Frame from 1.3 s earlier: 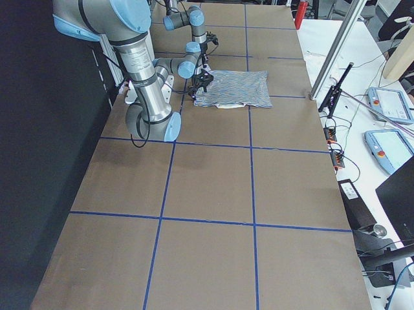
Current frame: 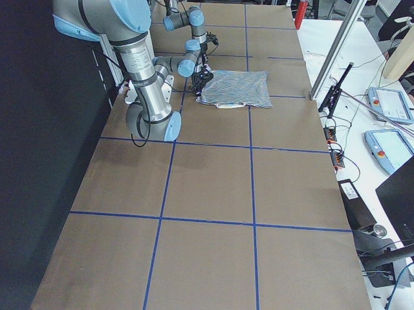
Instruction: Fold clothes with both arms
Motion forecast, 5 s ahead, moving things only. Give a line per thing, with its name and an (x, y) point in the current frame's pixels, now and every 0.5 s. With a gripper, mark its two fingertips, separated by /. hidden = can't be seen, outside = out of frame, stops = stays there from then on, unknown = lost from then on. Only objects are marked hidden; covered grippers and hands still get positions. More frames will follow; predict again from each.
striped shirt: (234, 88) (230, 89) (226, 90) (228, 91) (233, 91) (237, 91) (239, 92) stops
robot's left gripper: (205, 68)/(205, 68) (201, 67)/(201, 67) (192, 67)/(192, 67) (209, 60)/(209, 60) (227, 60)/(228, 61) (231, 65)/(231, 65) (242, 69)/(242, 69) (266, 56)/(272, 59) (263, 52)/(269, 57) (263, 33)/(266, 38) (263, 0)/(262, 7)
robot's right gripper: (201, 95)/(200, 95) (196, 93)/(195, 94) (190, 88)/(190, 88) (211, 84)/(211, 84) (229, 84)/(229, 84) (241, 88)/(241, 89) (250, 91)/(249, 92) (278, 92)/(271, 101) (285, 93)/(279, 104) (287, 106)/(288, 118) (278, 160)/(285, 179)

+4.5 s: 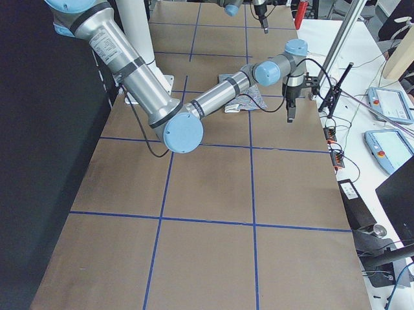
robot's left gripper: (263, 30)/(266, 35) outside/(261, 5) outside outside outside stops
robot's right gripper: (288, 109)/(289, 122) (275, 166)/(282, 186) (241, 201)/(243, 226) (232, 206)/(233, 231) (234, 207)/(234, 232) (238, 204)/(239, 227) (239, 200)/(240, 224) (235, 195)/(234, 219) stops

